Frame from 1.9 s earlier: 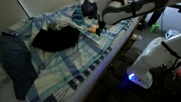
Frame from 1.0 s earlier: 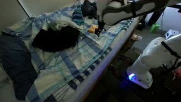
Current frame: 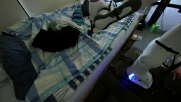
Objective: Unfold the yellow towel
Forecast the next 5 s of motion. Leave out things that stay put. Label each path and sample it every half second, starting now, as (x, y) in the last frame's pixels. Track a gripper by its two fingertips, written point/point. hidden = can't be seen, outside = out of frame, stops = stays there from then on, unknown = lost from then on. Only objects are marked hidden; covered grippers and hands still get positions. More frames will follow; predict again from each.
gripper: (99, 34)/(91, 37) (97, 28)/(90, 31) (97, 27)/(90, 30) (98, 27)/(91, 29) (101, 26)/(94, 29) (99, 28)/(93, 31) (97, 28)/(92, 31) (94, 28)/(93, 29) (93, 29)/(93, 29) (96, 23)/(95, 23) (98, 19)/(97, 19)

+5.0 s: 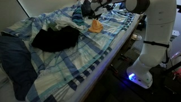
gripper: (98, 19)/(97, 19) (99, 21)/(99, 21) (99, 20)/(96, 21) (98, 18)/(92, 20) (98, 21)/(92, 24) (100, 24)/(94, 27) (101, 26)/(95, 30) (100, 26)/(95, 30) (100, 26)/(95, 29) (98, 26)/(96, 28) (100, 24)/(95, 28)

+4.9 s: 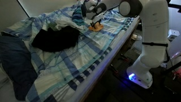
gripper: (100, 25)/(95, 28) (100, 24)/(95, 28) (100, 23)/(95, 27) (100, 23)/(95, 26) (99, 23)/(96, 25) (100, 21)/(95, 25) (100, 21)/(95, 24) (101, 19)/(96, 22) (102, 18)/(96, 21) (102, 17)/(96, 21) (103, 15)/(97, 19)

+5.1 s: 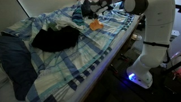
yellow towel: (96, 25) (96, 25) (96, 26) (96, 26) (96, 26) (97, 25) (97, 25) (97, 25) (99, 24) stops
gripper: (103, 15)/(97, 19) (104, 15)/(98, 19) (103, 19)/(98, 22) (101, 22)/(96, 26) (100, 24)/(98, 25) (101, 21)/(100, 21) (103, 22)/(102, 22) (105, 24)/(104, 24) (106, 21)/(106, 21) (107, 20)/(104, 20) (109, 14)/(103, 15)

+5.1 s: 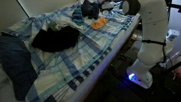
gripper: (109, 13)/(103, 14) (107, 12)/(101, 13) (108, 17)/(102, 19) (108, 19)/(101, 21) (108, 20)/(101, 21) (107, 23)/(100, 23) (106, 23)/(100, 23) (106, 24)/(102, 24) (104, 24)/(103, 24) (103, 23)/(103, 23) (101, 23)/(101, 22)

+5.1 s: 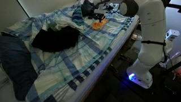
gripper: (101, 22)/(100, 22) (99, 21)/(99, 21) (97, 19)/(96, 19) (94, 17)/(94, 17) (93, 17)/(92, 17) (92, 18)/(92, 18) (91, 18)/(90, 18) (90, 19)/(89, 19) (93, 18)/(89, 16) (98, 14)/(93, 12) (103, 16)/(97, 15)

